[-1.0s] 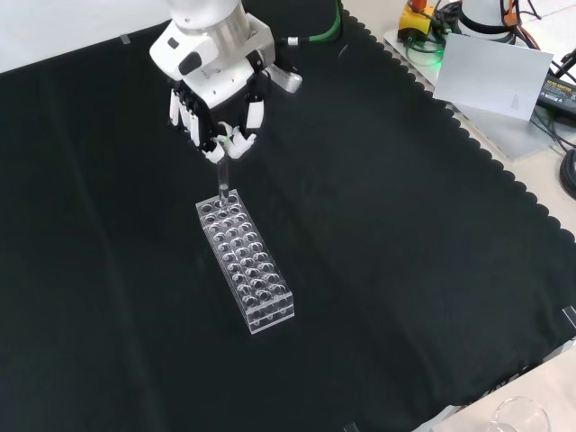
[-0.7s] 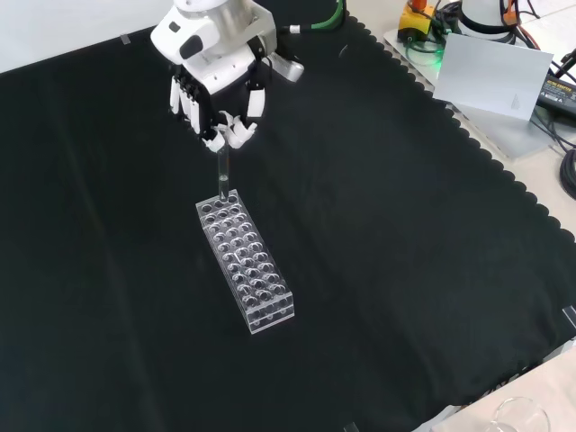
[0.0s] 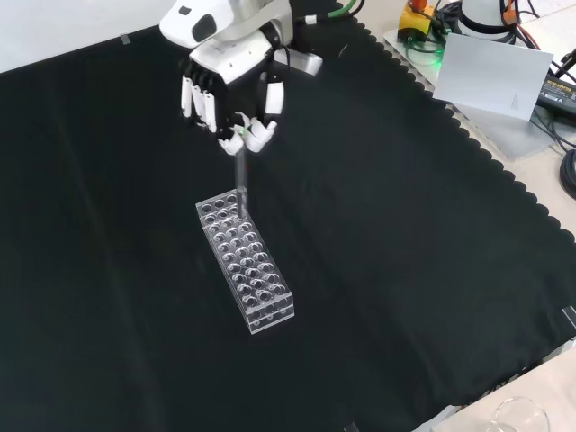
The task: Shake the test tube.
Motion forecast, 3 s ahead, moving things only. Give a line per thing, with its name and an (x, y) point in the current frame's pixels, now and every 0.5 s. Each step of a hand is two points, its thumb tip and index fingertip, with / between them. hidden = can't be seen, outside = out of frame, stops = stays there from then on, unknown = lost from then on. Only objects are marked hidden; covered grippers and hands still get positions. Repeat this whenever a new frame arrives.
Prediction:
clear test tube: (241, 174) (250, 177) (213, 125) (216, 131) (221, 143) (233, 163) (239, 175)
white five-fingered robot hand: (247, 140)/(235, 148) (256, 142)/(246, 151) (220, 98)/(211, 107) (223, 104)/(213, 113) (228, 116)/(218, 125) (239, 135)/(229, 145) (246, 147)/(235, 157)

